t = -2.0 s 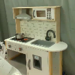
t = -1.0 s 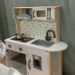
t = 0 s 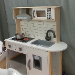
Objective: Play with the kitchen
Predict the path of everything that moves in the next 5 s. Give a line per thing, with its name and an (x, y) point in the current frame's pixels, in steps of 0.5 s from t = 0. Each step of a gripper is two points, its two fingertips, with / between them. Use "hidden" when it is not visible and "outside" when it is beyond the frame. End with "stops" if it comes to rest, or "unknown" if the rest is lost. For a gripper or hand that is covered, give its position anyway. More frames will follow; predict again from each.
gripper: (6, 48)/(6, 52) (3, 46)/(3, 50) outside outside outside outside outside outside/(0, 45) outside/(3, 45) (2, 44)/(6, 47) (5, 46)/(9, 48)

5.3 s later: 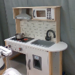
gripper: (7, 47)/(12, 49) (10, 47)/(15, 49) (12, 47)/(17, 49) (13, 48)/(19, 50) (16, 49)/(21, 50) (17, 48)/(22, 50) (18, 48)/(22, 50) (20, 49)/(20, 49) stops

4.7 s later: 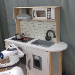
gripper: (21, 49)/(21, 49) (21, 49)/(21, 49) (20, 49)/(20, 49) (20, 49)/(20, 49) (20, 49)/(20, 49) (20, 47)/(21, 51) (19, 46)/(21, 52) (15, 48)/(17, 54) (12, 49)/(15, 55) (10, 49)/(13, 56) (10, 48)/(13, 55)

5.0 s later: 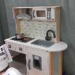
gripper: (10, 48)/(13, 55) (8, 45)/(12, 52) (7, 43)/(11, 49) (6, 42)/(10, 47) (5, 40)/(10, 45) (4, 38)/(9, 43) (4, 37)/(10, 41) (5, 35)/(10, 38) (6, 33)/(11, 35) (7, 30)/(13, 32) (9, 27)/(15, 29)

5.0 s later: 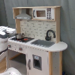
gripper: (9, 27)/(15, 29) (13, 26)/(18, 27) (17, 25)/(23, 25) (20, 22)/(25, 23) (23, 21)/(28, 21) (26, 20)/(31, 20) (28, 20)/(34, 20) (30, 20)/(35, 20) (31, 19)/(36, 18) (31, 17)/(36, 17) (33, 16)/(33, 16)

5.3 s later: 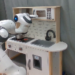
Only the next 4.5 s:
white toy microwave door: (43, 14) (43, 14) (42, 14) (42, 14) (42, 14) (42, 14) (41, 14) (42, 14) stops
gripper: (34, 16)/(34, 16) (33, 17)/(33, 17) (32, 17)/(32, 17) (32, 17)/(32, 17) (31, 17)/(31, 17) (31, 17)/(31, 17) (27, 17)/(34, 17) (20, 13)/(26, 13) (16, 9)/(23, 8) (15, 8)/(22, 8)

